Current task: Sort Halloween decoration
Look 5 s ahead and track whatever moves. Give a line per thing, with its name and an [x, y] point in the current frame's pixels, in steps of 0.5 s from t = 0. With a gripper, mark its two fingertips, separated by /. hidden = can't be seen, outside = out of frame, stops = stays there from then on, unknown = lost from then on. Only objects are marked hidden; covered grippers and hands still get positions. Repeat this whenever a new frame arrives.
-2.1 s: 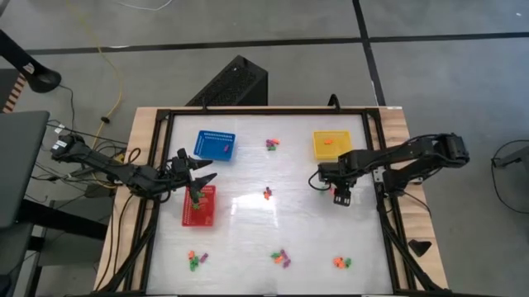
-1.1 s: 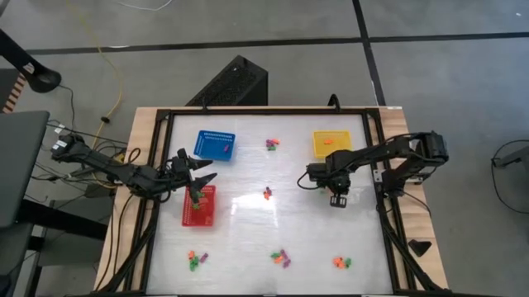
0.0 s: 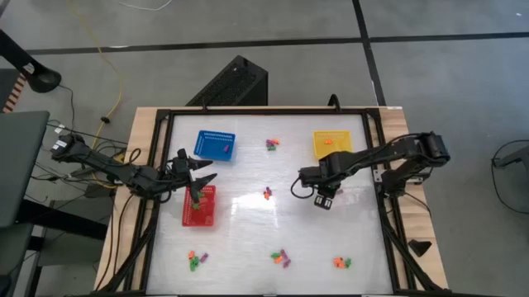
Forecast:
purple toy: [339, 191] hidden hidden hidden hidden hidden hidden hidden [293, 208] [283, 203] [269, 184]
robot's left gripper: [212, 162]/[216, 173] [214, 165]/[217, 177] [219, 175]/[220, 188] [210, 173]/[210, 187] stops
robot's right gripper: [327, 193]/[329, 187] [322, 212]/[323, 203] [316, 222]/[317, 214] [317, 220]/[317, 211] [334, 199]/[337, 191] [341, 197]/[343, 189] [338, 199]/[339, 195] [335, 199]/[335, 198] [308, 208]/[308, 208] [284, 202]/[284, 201] [270, 184]/[270, 184]

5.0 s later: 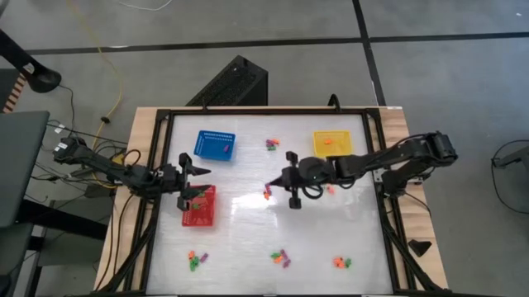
purple toy: [269, 184] [241, 160] [225, 145] stops
robot's left gripper: [210, 172]/[211, 185] [210, 168]/[212, 181] [210, 165]/[213, 178] [208, 157]/[212, 170] [213, 163]/[214, 176] [213, 158]/[214, 170] [211, 156]/[212, 168] [212, 158]/[212, 170] [209, 153]/[211, 165] [215, 163]/[215, 174] [216, 174]/[215, 185]
robot's right gripper: [270, 184]/[270, 184] [238, 159]/[238, 158] [218, 142]/[218, 138] [226, 145]/[226, 136] [250, 164]/[248, 156] [256, 184]/[254, 176] [274, 213]/[270, 205] [284, 219]/[282, 212] [270, 242]/[266, 236] [273, 256]/[268, 250] [282, 257]/[280, 249]

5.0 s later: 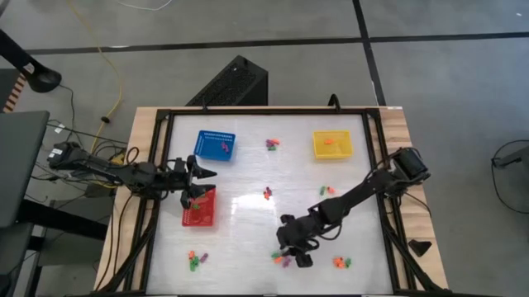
purple toy: [283, 254] [283, 254] [283, 254] [283, 254] hidden hidden hidden hidden hidden [220, 166] [221, 149]
orange toy: [279, 259] [279, 259] [279, 259] [278, 259] [275, 261] [272, 262] hidden hidden [268, 259] stops
robot's right gripper: [282, 257]/[280, 249] [283, 256]/[285, 250] [284, 255]/[286, 250] [284, 256]/[286, 251] [286, 254]/[289, 249] [284, 257]/[288, 252] [283, 256]/[286, 251] [280, 244]/[281, 242] [259, 229]/[260, 227] [220, 177]/[221, 175] [217, 144]/[220, 139]

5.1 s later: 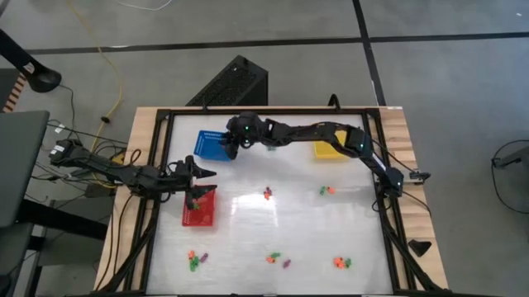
purple toy: [222, 145] [220, 149] [219, 153] stops
robot's left gripper: [216, 174]/[217, 185] [210, 166]/[210, 179] [210, 163]/[212, 175] [202, 150]/[206, 163] [204, 150]/[207, 162] stops
robot's right gripper: [218, 142]/[221, 136] [260, 196]/[258, 188] [310, 232]/[311, 225] [329, 218]/[333, 212] [328, 194]/[334, 185] [328, 193]/[332, 187] [327, 177]/[327, 177] [328, 147]/[329, 146] [328, 147]/[332, 143] [286, 169]/[289, 164] [266, 153]/[269, 147]

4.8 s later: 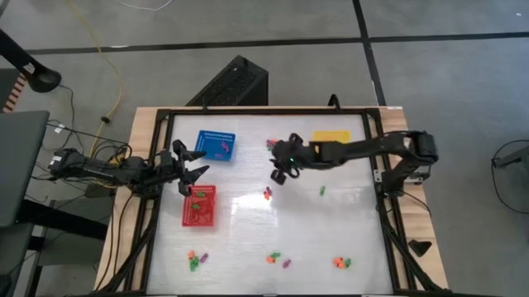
purple toy: [269, 142] hidden hidden hidden hidden hidden hidden [247, 164] [226, 183] [222, 145] [227, 149]
robot's right gripper: [270, 160]/[273, 155] [269, 143]/[273, 137] [268, 142]/[272, 136] [270, 144]/[273, 139] [266, 142]/[270, 136] [265, 146]/[270, 139] [267, 141]/[267, 141] [249, 161]/[249, 161] [230, 178]/[230, 178] [222, 138]/[223, 136] [231, 164]/[232, 162]

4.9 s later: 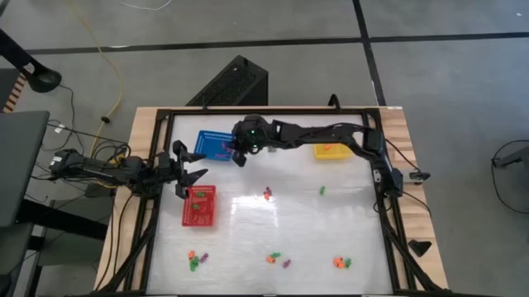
robot's left gripper: [206, 156]/[208, 169] [209, 160]/[211, 173] [211, 166]/[211, 177] [212, 183]/[210, 195] [214, 184]/[213, 197] [214, 185]/[213, 198] [214, 185]/[214, 197] [214, 186]/[214, 198] [213, 191]/[212, 202] stops
robot's right gripper: [226, 150]/[227, 148] [260, 234]/[259, 231] [259, 252]/[257, 249] [226, 255]/[224, 253] [197, 280]/[191, 270] [197, 274]/[193, 263] [197, 268]/[194, 258] [203, 260]/[200, 250] [212, 255]/[210, 250] [199, 260]/[197, 250] [199, 254]/[198, 242]

